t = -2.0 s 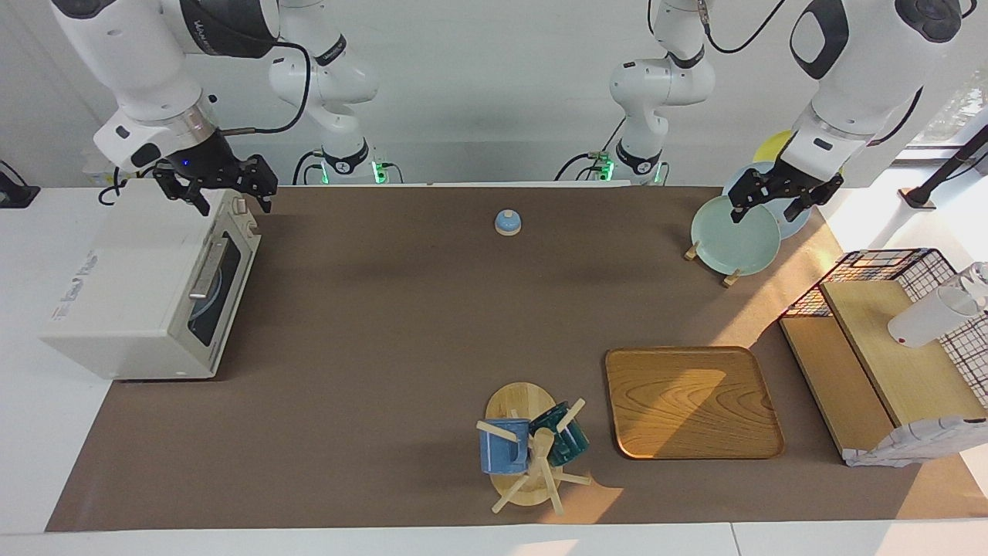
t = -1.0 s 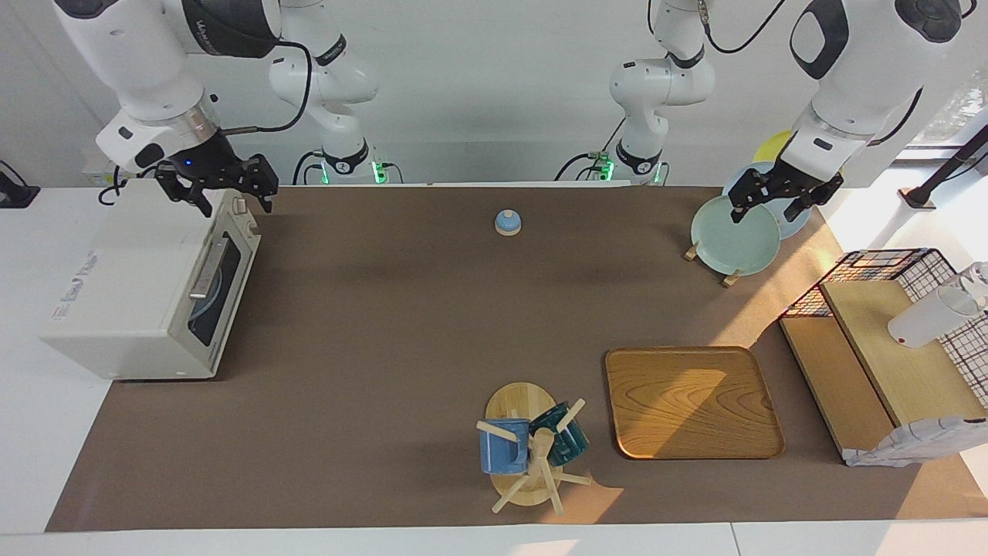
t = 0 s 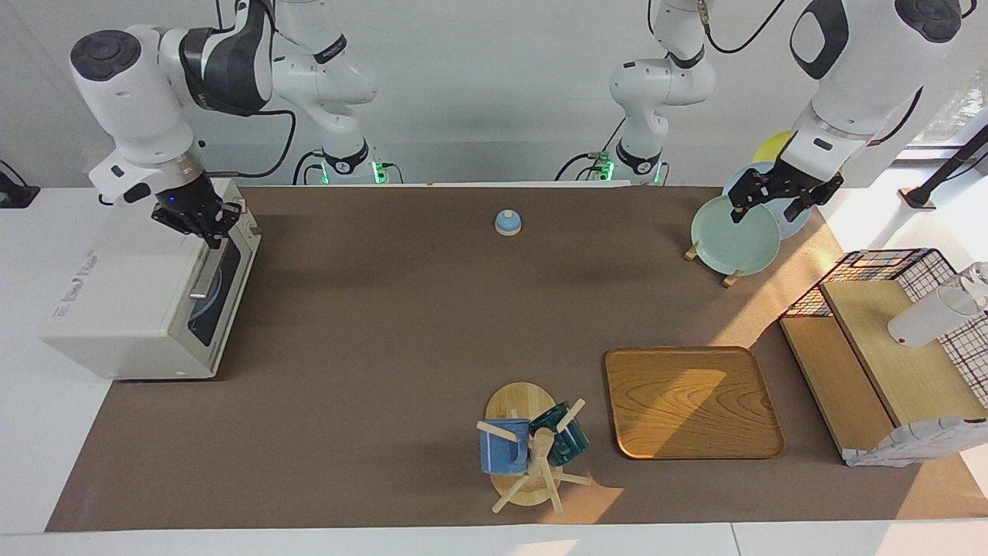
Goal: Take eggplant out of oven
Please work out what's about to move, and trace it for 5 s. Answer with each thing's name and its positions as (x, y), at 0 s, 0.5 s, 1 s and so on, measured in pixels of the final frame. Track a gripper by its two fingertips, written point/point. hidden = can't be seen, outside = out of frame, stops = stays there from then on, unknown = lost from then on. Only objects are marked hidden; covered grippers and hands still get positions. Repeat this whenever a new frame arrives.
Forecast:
toaster oven door: (218, 286) (218, 286) (218, 286) (223, 285) (262, 302) (266, 309) stops
light blue plate: (212, 289) (212, 289) (212, 289) (212, 289) (212, 289) (212, 289) (215, 290) (218, 290) (218, 290) (224, 294) (267, 304)
dark purple eggplant: hidden hidden hidden hidden (189, 290) (194, 291) (198, 292) (201, 292) (201, 292) (208, 295) (254, 304)
robot's right gripper: (217, 244)/(218, 244) (218, 252)/(218, 253) (208, 259)/(208, 259) (234, 264)/(234, 264) (301, 304)/(302, 304) (310, 313)/(310, 313) (318, 319)/(318, 319) (316, 310)/(329, 310) (255, 293)/(289, 293) (267, 298)/(277, 297) (306, 290)/(308, 290)

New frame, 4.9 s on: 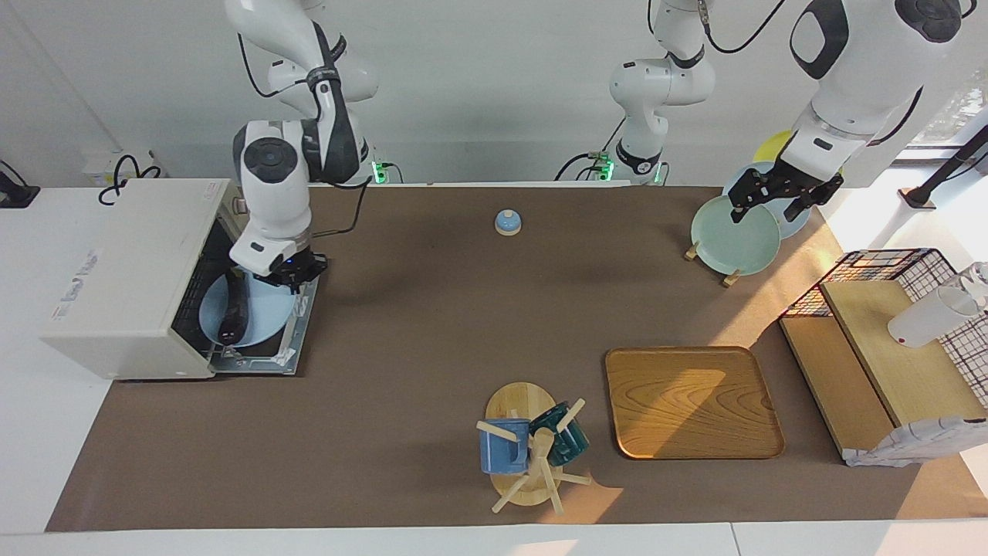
light blue plate: (247, 307) (350, 290) (471, 302) (487, 311) (496, 317) stops
dark purple eggplant: (235, 307) (337, 292) (457, 303) (473, 310) (482, 316) stops
robot's left gripper: (738, 219)/(789, 216) (738, 219)/(789, 216) (738, 219)/(788, 217) (738, 219)/(788, 217) (739, 219)/(789, 217) (734, 222)/(786, 221) (701, 240)/(752, 242) (611, 279)/(660, 282) (515, 297)/(559, 299) (472, 311)/(513, 314) (468, 312)/(509, 316)
robot's right gripper: (286, 293)/(288, 292) (420, 277)/(421, 277) (519, 301)/(520, 301) (532, 310)/(533, 309) (538, 317)/(543, 317) (522, 307)/(535, 306) (419, 312)/(419, 312) (352, 309)/(352, 309) (334, 311)/(334, 311) (317, 311)/(317, 311) (309, 302)/(310, 302)

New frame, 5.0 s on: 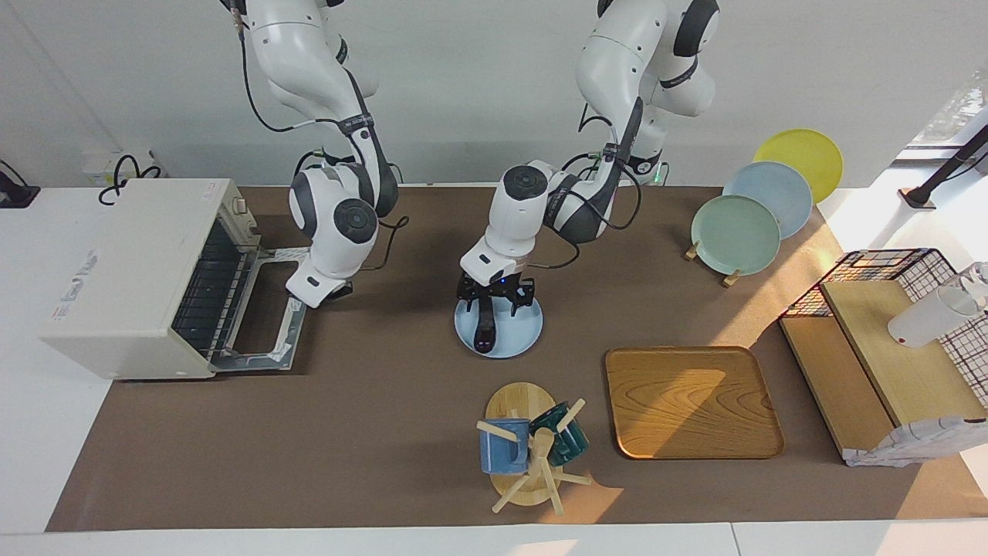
toaster oven door: (267, 309) (235, 289) (220, 286) stops
dark purple eggplant: (485, 318) (485, 318) (485, 318) (494, 322) (521, 323) (608, 344) (686, 370) (710, 391) (704, 396) stops
robot's left gripper: (469, 312)/(509, 316) (466, 312)/(506, 316) (471, 315)/(503, 319) (488, 321)/(501, 323) (518, 320)/(533, 321) (617, 343)/(631, 341) (703, 364)/(717, 360) (698, 385)/(711, 382) (694, 390)/(708, 388) (691, 387)/(726, 382) (722, 331)/(768, 325)
robot's right gripper: (310, 303)/(311, 303) (268, 275)/(268, 275) (218, 261)/(219, 260) (211, 233)/(231, 232) (215, 226)/(269, 218) (236, 226)/(292, 218) (234, 220)/(289, 212) (219, 215)/(274, 210) stops

